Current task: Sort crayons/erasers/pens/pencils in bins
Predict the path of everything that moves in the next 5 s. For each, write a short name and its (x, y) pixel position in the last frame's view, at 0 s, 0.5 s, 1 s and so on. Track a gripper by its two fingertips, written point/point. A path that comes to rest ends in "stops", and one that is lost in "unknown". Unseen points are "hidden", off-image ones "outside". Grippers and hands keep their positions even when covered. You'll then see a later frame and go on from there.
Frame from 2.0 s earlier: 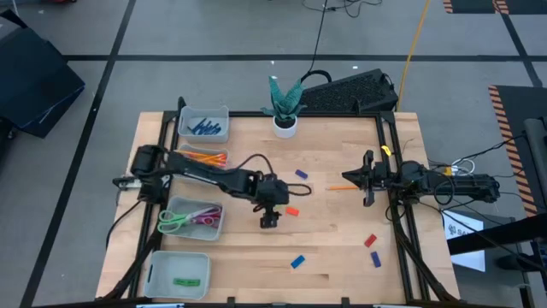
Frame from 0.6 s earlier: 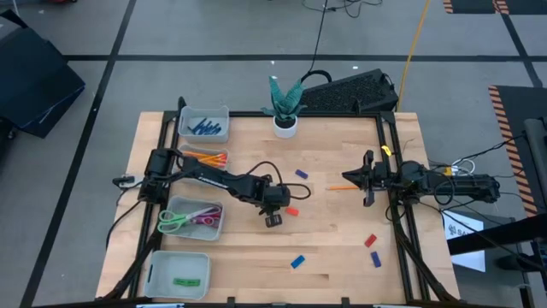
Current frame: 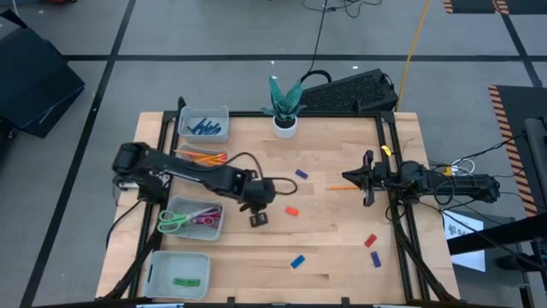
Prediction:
robot's left gripper: (265, 202)/(266, 205) (213, 246)/(213, 249) (186, 276)/(186, 279) (179, 280)/(178, 285) (205, 286)/(202, 295) (266, 248)/(265, 257) (278, 226)/(279, 235) (292, 210)/(289, 226) (294, 207)/(292, 216) (293, 206)/(291, 216) (289, 214)/(288, 217)

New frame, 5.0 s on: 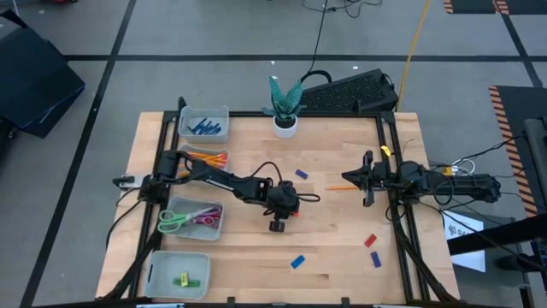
orange eraser: (292, 212) (267, 223) hidden hidden hidden hidden hidden (183, 269) stops
robot's left gripper: (289, 214)/(288, 217) (275, 219)/(274, 223) (208, 255)/(207, 259) (179, 266)/(178, 271) (182, 273)/(181, 278) (181, 274)/(176, 289) (195, 290)/(187, 305) (227, 301)/outside (261, 277)/(255, 297) (275, 248)/(275, 262) (271, 219)/(271, 229)

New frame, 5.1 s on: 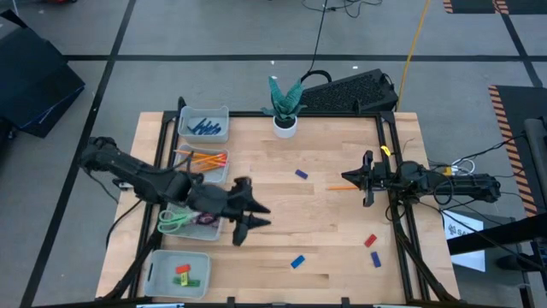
robot's left gripper: (271, 213)/(271, 223) (278, 158)/(280, 168) (293, 152)/(296, 161) (303, 140)/(306, 149) (280, 135)/(283, 143) (241, 152)/(243, 162) (237, 156)/(236, 166) (234, 147)/(236, 156) (226, 127)/(231, 136) (222, 157)/(223, 166) (245, 186)/(245, 192)
robot's right gripper: (341, 177)/(341, 176) (341, 177)/(341, 176) (345, 159)/(345, 159) (348, 155)/(348, 154) (364, 170)/(365, 169) (354, 147)/(355, 146) (307, 149)/(307, 149) (301, 164)/(301, 163) (312, 167)/(315, 161) (293, 175)/(299, 164) (294, 174)/(298, 165)

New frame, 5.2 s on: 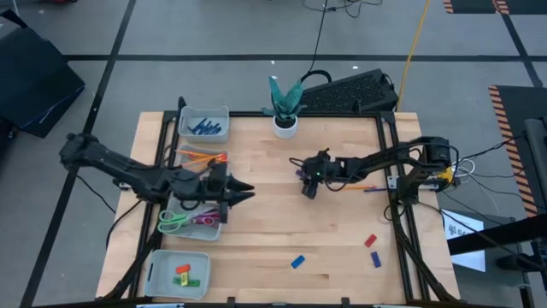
dark blue eraser: (302, 174) (297, 175) (293, 176) (289, 175) (284, 172) (280, 172) hidden hidden hidden hidden (185, 264)
robot's left gripper: (255, 189)/(255, 194) (256, 165)/(258, 171) (246, 168)/(253, 171) (264, 169)/(267, 165) (281, 167)/(282, 165) (281, 171)/(281, 171) (259, 201)/(259, 202) (186, 279)/(186, 280) (184, 273)/(184, 276) (181, 263)/(180, 279) (234, 226)/(238, 242)
robot's right gripper: (299, 178)/(303, 170) (300, 177)/(302, 173) (297, 177)/(298, 174) (283, 173)/(284, 169) (278, 171)/(279, 167) (278, 171)/(279, 166) (295, 175)/(301, 158) (282, 238)/(278, 221) (296, 264)/(288, 251) (302, 265)/(295, 256) (299, 261)/(297, 259)

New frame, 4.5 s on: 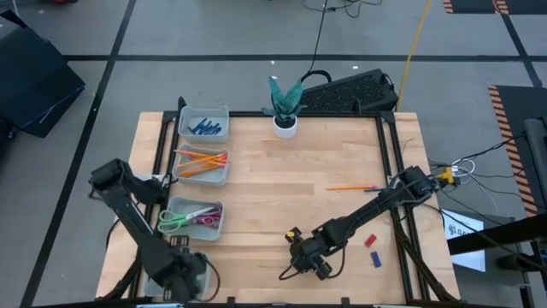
bright blue eraser: hidden (295, 254) (291, 215) (291, 259) (280, 278) (270, 293) (270, 293) hidden hidden hidden hidden
robot's left gripper: (181, 263)/(180, 279) (234, 226)/(238, 242) (270, 210)/(278, 216) (288, 209)/(297, 212) (273, 238)/(278, 254) (271, 278)/(262, 293) (271, 284)/(259, 297) (277, 295)/(268, 303) (272, 294)/(266, 299) (270, 291)/(260, 297) (272, 290)/(264, 296)
robot's right gripper: (302, 265)/(295, 256) (299, 261)/(297, 259) (294, 217)/(294, 215) (299, 207)/(299, 207) (316, 239)/(315, 233) (329, 247)/(327, 236) (343, 215)/(343, 215) (356, 208)/(356, 208) (353, 202)/(353, 202) stops

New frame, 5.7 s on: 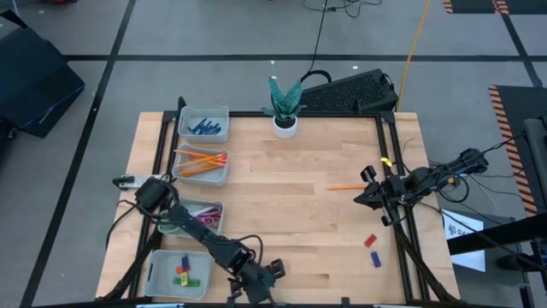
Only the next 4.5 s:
bright blue eraser: hidden hidden hidden hidden hidden hidden hidden hidden (229, 207) (261, 208)
robot's left gripper: (274, 287)/(265, 291) (271, 290)/(257, 296) (265, 282)/(252, 286) (263, 287)/(258, 288) (246, 287)/(245, 288) (182, 264)/(181, 266) (187, 265)/(187, 266) (185, 265)/(187, 278) (229, 209)/(234, 220) (240, 182)/(245, 196)
robot's right gripper: (353, 202)/(353, 202) (353, 202)/(353, 202) (353, 202)/(353, 202) (353, 202)/(353, 202) (353, 202)/(353, 202) (353, 202)/(353, 202) (353, 202)/(353, 202) (360, 191)/(359, 191) (324, 194)/(324, 193) (337, 194)/(345, 187)

